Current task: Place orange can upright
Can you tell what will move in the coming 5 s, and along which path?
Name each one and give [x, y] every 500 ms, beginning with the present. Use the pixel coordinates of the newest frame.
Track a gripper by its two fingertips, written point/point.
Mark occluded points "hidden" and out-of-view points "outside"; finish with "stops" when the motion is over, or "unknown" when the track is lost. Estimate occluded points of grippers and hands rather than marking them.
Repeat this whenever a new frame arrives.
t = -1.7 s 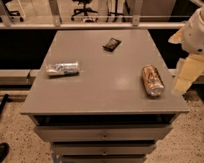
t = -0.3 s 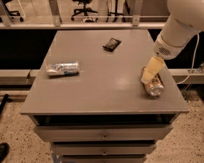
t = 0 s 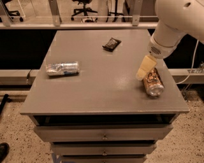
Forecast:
orange can: [153, 81] [153, 81] [153, 81] [153, 81] [153, 81] [153, 81] [153, 81] [152, 78] [148, 68] [145, 53] [144, 48]
robot gripper: [139, 79]/[156, 52] [132, 74]/[163, 54] [128, 72]/[168, 57] [127, 73]/[169, 61] [130, 75]/[168, 64] [132, 77]/[167, 68] [137, 78]/[163, 71] [139, 75]/[156, 69] [135, 64]/[149, 58] [133, 50]/[145, 43] [132, 45]/[143, 38]

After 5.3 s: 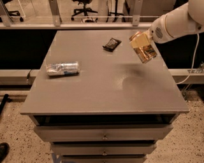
orange can: [143, 47] [140, 45] [135, 41] [136, 43] [139, 43] [141, 44] [142, 47] [143, 46] [143, 47] [142, 50] [140, 52]
robot gripper: [131, 44]/[142, 37] [129, 42]/[139, 35] [126, 38]/[134, 32] [128, 39]/[135, 32] [131, 40]/[139, 33] [134, 42]/[141, 34] [135, 44]/[142, 36] [137, 44]/[143, 35] [138, 45]/[144, 36] [137, 48]/[143, 39] [135, 50]/[142, 41]

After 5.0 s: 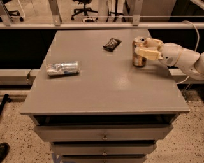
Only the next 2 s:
robot gripper: [135, 50]/[142, 41] [136, 53]/[142, 42] [144, 54]/[150, 37] [154, 56]/[160, 29] [165, 57]/[171, 21]

